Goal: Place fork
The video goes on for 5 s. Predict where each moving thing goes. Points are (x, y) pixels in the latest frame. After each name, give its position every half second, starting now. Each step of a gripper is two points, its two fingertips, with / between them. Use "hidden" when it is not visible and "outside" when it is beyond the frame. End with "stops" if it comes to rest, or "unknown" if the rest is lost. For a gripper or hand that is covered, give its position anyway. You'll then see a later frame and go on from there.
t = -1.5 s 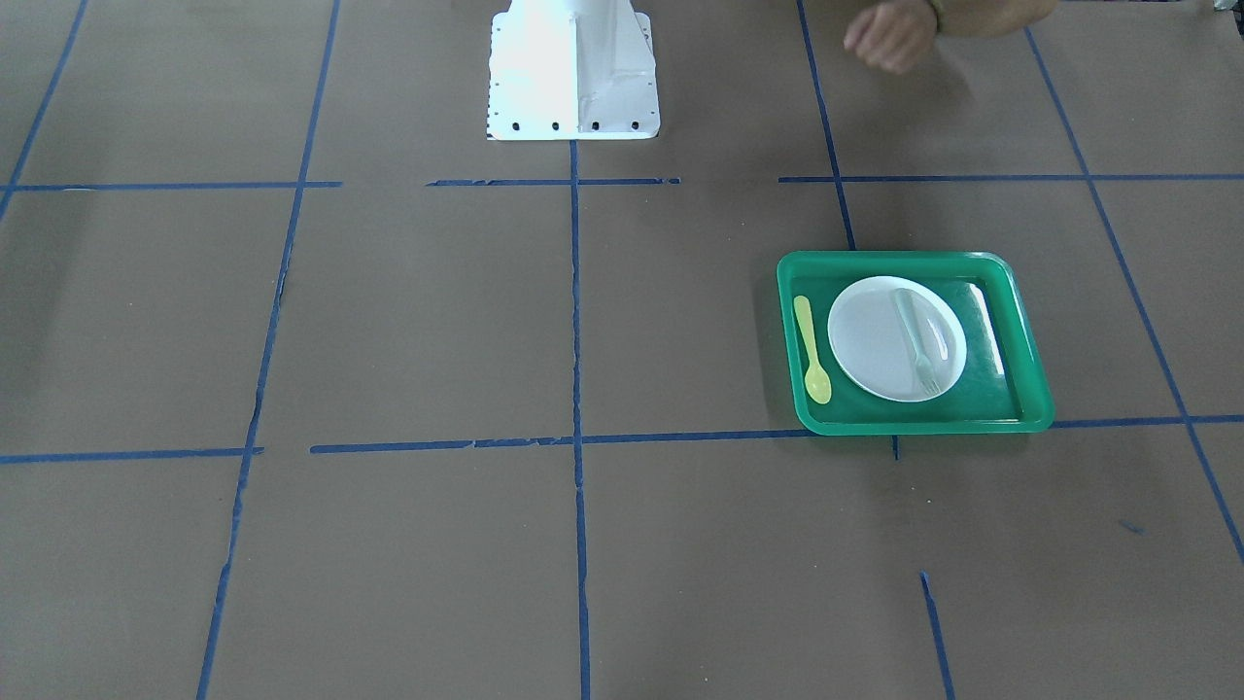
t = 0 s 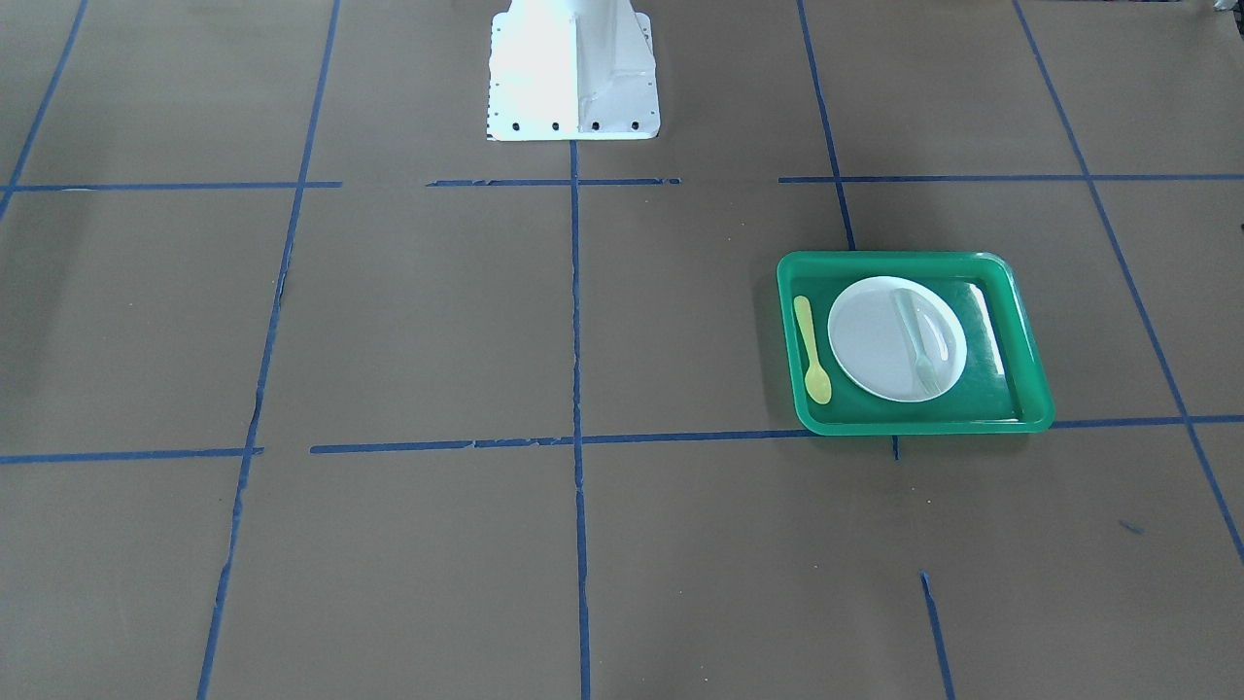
pale green plastic fork: (914, 338) (914, 338) (914, 338) (914, 338) (914, 338) (914, 338) (948, 335) (984, 332) (1016, 330) (1007, 338) (999, 346)
robot's left gripper: outside/(1240, 239) (1104, 304)/(1039, 295) (1001, 341)/(939, 340) (949, 339)/(893, 340) (936, 342)/(891, 342) (930, 343)/(895, 344) (916, 344)/(905, 344) (929, 337)/(919, 336) (1015, 335)/(1003, 335) (1011, 357)/(1000, 357) (998, 359)/(988, 359)

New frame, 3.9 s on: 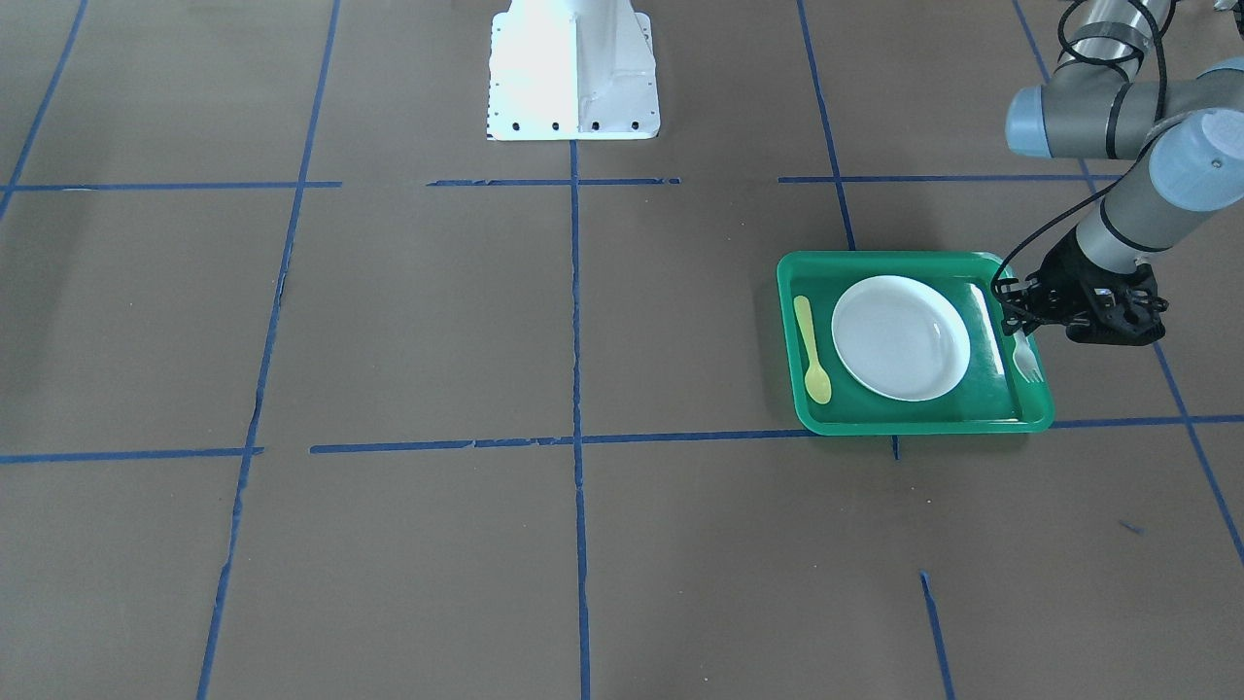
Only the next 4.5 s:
pale green plastic fork: (1017, 329) (1008, 337) (1000, 345) stops
robot's left gripper: (1011, 334)/(1000, 333) (1012, 355)/(1001, 356) (999, 359)/(988, 360) (1002, 357)/(975, 357) (1058, 356)/(1026, 355) outside/(1176, 336) outside outside outside outside

